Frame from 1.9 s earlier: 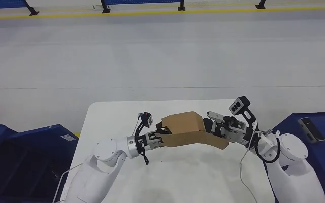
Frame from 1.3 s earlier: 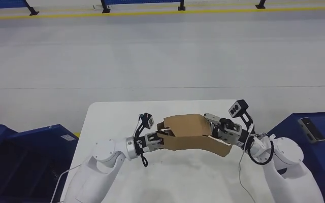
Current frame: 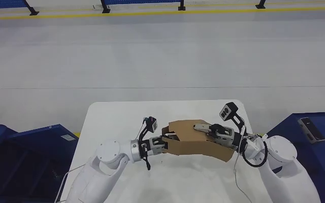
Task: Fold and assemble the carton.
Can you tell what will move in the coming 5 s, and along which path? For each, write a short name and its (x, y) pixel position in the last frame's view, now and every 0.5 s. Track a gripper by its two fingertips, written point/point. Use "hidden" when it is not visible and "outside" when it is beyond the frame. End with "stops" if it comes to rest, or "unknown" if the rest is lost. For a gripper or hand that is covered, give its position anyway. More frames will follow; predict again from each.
brown cardboard carton: (194, 139) (197, 123) (197, 119) (196, 123) (194, 129) (191, 131) (189, 132) (191, 131) (188, 135) (188, 135) (192, 132)
robot's left gripper: (184, 139)/(184, 139) (163, 125)/(161, 114) (138, 105)/(143, 117) (140, 109)/(147, 127) (144, 121)/(157, 159) (160, 132)/(168, 175) (164, 139)/(169, 185) (160, 137)/(166, 183) (170, 141)/(175, 191) (171, 141)/(178, 187) (174, 143)/(180, 189)
robot's right gripper: (193, 125)/(192, 128) (199, 114)/(198, 114) (200, 108)/(200, 108) (197, 114)/(197, 114) (194, 127)/(194, 127) (191, 127)/(191, 127) (188, 130)/(188, 130) (194, 124)/(194, 124) (188, 133)/(188, 133) (190, 132)/(190, 132) (193, 129)/(192, 129)

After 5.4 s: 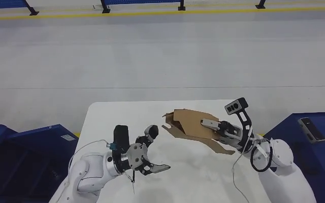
brown cardboard carton: (196, 128) (191, 131) (189, 136) (188, 134) (188, 133) (187, 136) (186, 139) (187, 140) (187, 140) (186, 142) (186, 143)
robot's left gripper: (160, 129)/(170, 172) (160, 130)/(171, 182) (169, 134)/(178, 183) (168, 135)/(177, 183) (154, 123)/(164, 166) (163, 134)/(169, 173) (160, 129)/(164, 166) (163, 133)/(166, 151) (165, 139)/(168, 156) (163, 135)/(165, 153) (169, 140)/(166, 161)
robot's right gripper: (200, 121)/(200, 121) (194, 125)/(194, 125) (192, 129)/(191, 129) (190, 127)/(190, 127) (191, 126)/(191, 126) (187, 134)/(187, 134) (186, 135)/(186, 135) (185, 140)/(185, 140) stops

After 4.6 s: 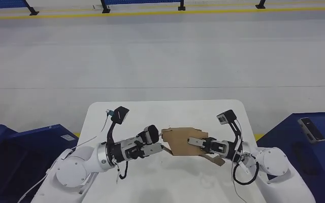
brown cardboard carton: (186, 143) (186, 144) (187, 144) (186, 142) (184, 140) (183, 141) (189, 137) (201, 132) (202, 138) (203, 140) (208, 139)
robot's left gripper: (160, 131)/(162, 149) (171, 142)/(169, 161) (169, 140)/(171, 153) (168, 140)/(169, 151) (168, 137)/(166, 150) (167, 140)/(163, 158) (169, 139)/(162, 160) (146, 137)/(134, 183) (146, 137)/(140, 201) (159, 135)/(164, 202) (176, 148)/(174, 187)
robot's right gripper: (187, 140)/(187, 140) (187, 138)/(187, 138) (186, 137)/(186, 136) (188, 134)/(188, 134) (185, 137)/(185, 137) (182, 137)/(182, 137) (186, 132)/(186, 132) (209, 119)/(208, 119) (207, 128)/(207, 128) (213, 128)/(213, 129) (212, 125)/(212, 125)

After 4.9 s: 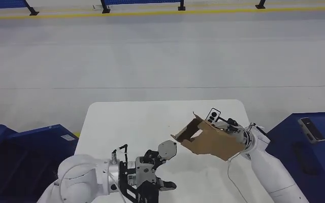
brown cardboard carton: (208, 139) (207, 140) (203, 146) (203, 149) (203, 151) (203, 152) (205, 152) (204, 150) (202, 150) (206, 148) (210, 145)
robot's left gripper: (178, 147)/(175, 190) (171, 153)/(169, 187) (175, 152)/(170, 183) (176, 154)/(171, 185) (174, 154)/(170, 184) (175, 156)/(171, 186) (177, 157)/(172, 187) (176, 155)/(172, 186) (178, 153)/(172, 184) (179, 155)/(172, 188) (179, 158)/(171, 192)
robot's right gripper: (212, 125)/(212, 125) (211, 127)/(210, 127) (205, 134)/(204, 135) (202, 137)/(202, 138) (202, 138)/(201, 139) (203, 139)/(203, 140) (206, 138)/(205, 138) (207, 136)/(206, 137) (206, 139)/(206, 139) (212, 134)/(212, 134) (213, 132)/(213, 133)

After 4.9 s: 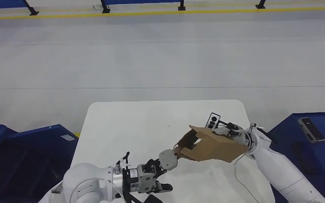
brown cardboard carton: (210, 145) (210, 145) (209, 144) (206, 139) (201, 137) (201, 140) (201, 140) (202, 140) (204, 141) (204, 144) (204, 145)
robot's left gripper: (179, 157)/(171, 191) (181, 161)/(172, 195) (182, 162)/(173, 196) (175, 155)/(171, 193) (166, 154)/outside (187, 146)/(184, 200) (200, 150)/outside (200, 153)/outside (191, 141)/(196, 194) (188, 143)/(193, 195) (189, 148)/(193, 200)
robot's right gripper: (213, 132)/(213, 133) (207, 133)/(207, 133) (208, 131)/(208, 132) (209, 125)/(209, 125) (204, 128)/(203, 128) (203, 131)/(203, 131) (202, 132)/(202, 132) (205, 132)/(204, 132) stops

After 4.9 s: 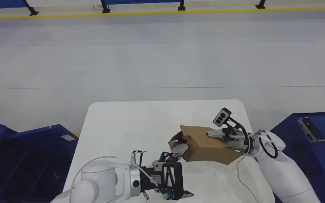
brown cardboard carton: (204, 145) (203, 146) (201, 148) (203, 147) (204, 147) (204, 147) (210, 138) (214, 130) (210, 124) stops
robot's left gripper: (189, 147)/(193, 199) (190, 149)/(194, 202) (191, 152)/outside (192, 147)/(196, 201) (181, 140)/(188, 191) (181, 140)/(188, 192) (181, 140)/(188, 192) (170, 128)/(180, 176) (176, 133)/(180, 171) stops
robot's right gripper: (206, 134)/(205, 134) (207, 135)/(207, 135) (202, 138)/(202, 138) (203, 137)/(203, 137) (203, 137)/(203, 137) (203, 137)/(203, 137) (204, 135)/(204, 135) (217, 115)/(217, 115) (210, 111)/(210, 111) stops

